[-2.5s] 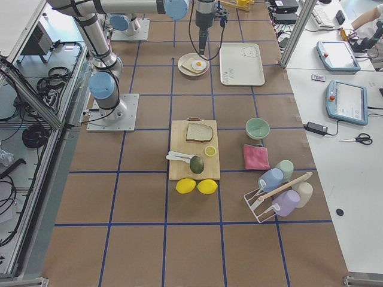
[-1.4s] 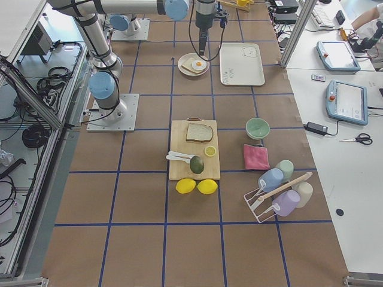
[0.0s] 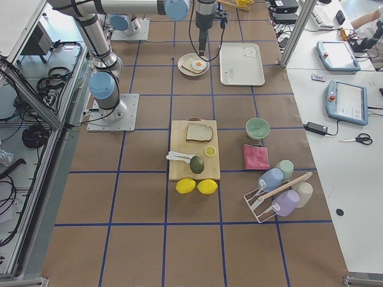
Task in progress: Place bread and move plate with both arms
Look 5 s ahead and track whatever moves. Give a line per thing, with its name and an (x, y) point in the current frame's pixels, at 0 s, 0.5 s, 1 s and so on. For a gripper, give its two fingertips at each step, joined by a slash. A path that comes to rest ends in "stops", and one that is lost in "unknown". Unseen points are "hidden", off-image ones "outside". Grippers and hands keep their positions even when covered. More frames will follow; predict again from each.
robot's right gripper: (203, 44)/(201, 55) (203, 44)/(201, 56) (203, 45)/(202, 56) (203, 46)/(202, 58) (205, 55)/(203, 67) (212, 72)/(210, 85) (215, 95)/(212, 105) (212, 111)/(209, 119) (212, 122)/(209, 129) (210, 125)/(207, 131) (209, 127)/(207, 131)

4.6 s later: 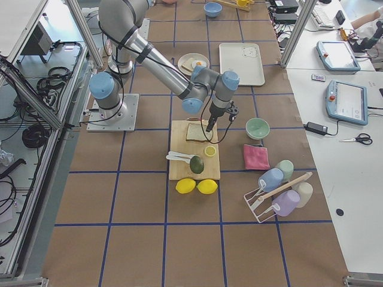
plain bread slice: (199, 133) (199, 133) (199, 133) (199, 129) (201, 121) (201, 106) (200, 85) (198, 64) (197, 60) stops
robot's right gripper: (210, 125)/(207, 131) (209, 127)/(207, 131) (208, 129)/(208, 129) (208, 127)/(208, 128) (208, 118)/(208, 119) (211, 93)/(211, 93) (209, 66)/(209, 66) (206, 51)/(205, 51) (203, 51)/(203, 51) (202, 54)/(201, 55) (206, 56)/(205, 56)

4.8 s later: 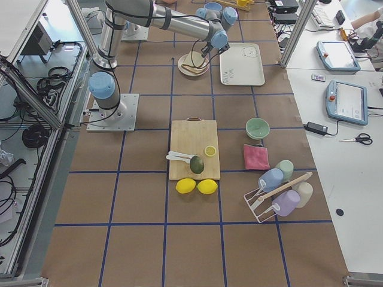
robot's left gripper: outside outside outside outside outside/(206, 8) (198, 24)/(202, 32) (192, 41)/(196, 49) (190, 49)/(194, 56) stops
robot's right gripper: (203, 55)/(202, 56) (210, 54)/(206, 58) (215, 49)/(210, 56) (211, 42)/(210, 53) (207, 42)/(208, 53) stops

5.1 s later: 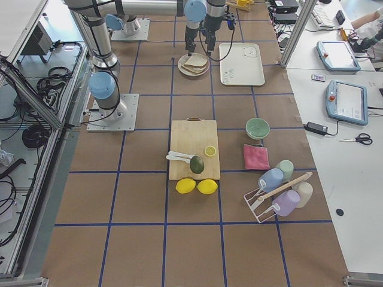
plain bread slice: (196, 62) (197, 60) (199, 58) (201, 57) (212, 51) (223, 52) (234, 54) (244, 56) stops
round cream plate: (193, 65) (195, 63) (197, 61) (199, 60) (209, 54) (220, 55) (231, 57) (242, 60) stops
bread slice with egg topping: (193, 66) (195, 64) (197, 63) (199, 61) (209, 55) (220, 56) (232, 58) (242, 60) stops
robot's left gripper: (189, 49)/(191, 55) (190, 52)/(190, 54) (191, 52)/(191, 53) (195, 48)/(195, 48) (203, 42)/(204, 42) (219, 40)/(219, 41) (236, 44)/(236, 45) (237, 48)/(237, 48) (231, 40)/(236, 44) (219, 18)/(225, 23) outside/(203, 5)
robot's right gripper: (207, 44)/(208, 55) (207, 44)/(208, 55) (207, 44)/(208, 56) (208, 45)/(208, 56) (207, 45)/(208, 56) (207, 45)/(208, 56) (207, 45)/(208, 57) (210, 51)/(210, 63) (210, 46)/(209, 58) (208, 40)/(208, 52) (208, 39)/(207, 51)

